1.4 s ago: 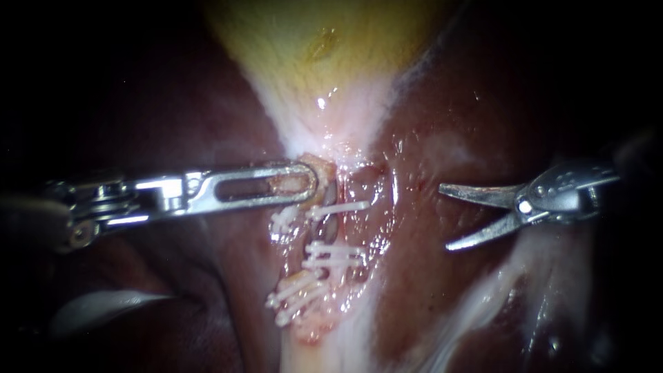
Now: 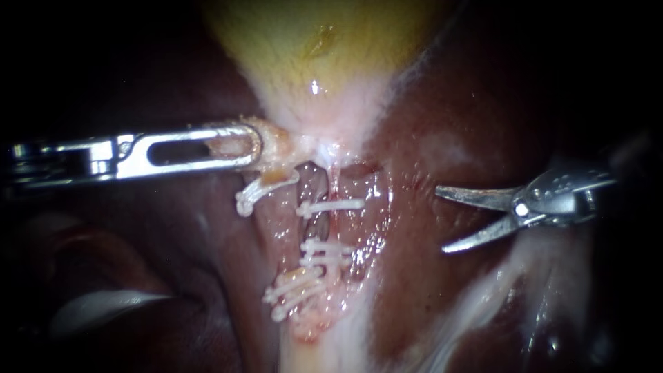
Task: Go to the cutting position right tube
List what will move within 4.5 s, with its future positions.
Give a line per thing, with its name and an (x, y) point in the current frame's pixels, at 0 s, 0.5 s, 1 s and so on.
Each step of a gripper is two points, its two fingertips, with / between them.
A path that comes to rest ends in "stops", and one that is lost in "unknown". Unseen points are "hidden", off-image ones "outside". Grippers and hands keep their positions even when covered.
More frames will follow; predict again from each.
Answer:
thin pink tube with white clips: (335, 226) (333, 225) (333, 225) (332, 225) (331, 225) (332, 225) (333, 225) (322, 224) stops
right gripper: (435, 191)/(441, 250) (409, 198)/(404, 249) (381, 201)/(372, 245) (351, 212)/(342, 248) (331, 217)/(319, 249) (317, 222)/(314, 254) (304, 227)/(309, 260) (288, 222)/(296, 259) (265, 219)/(277, 261) (261, 221)/(277, 264)

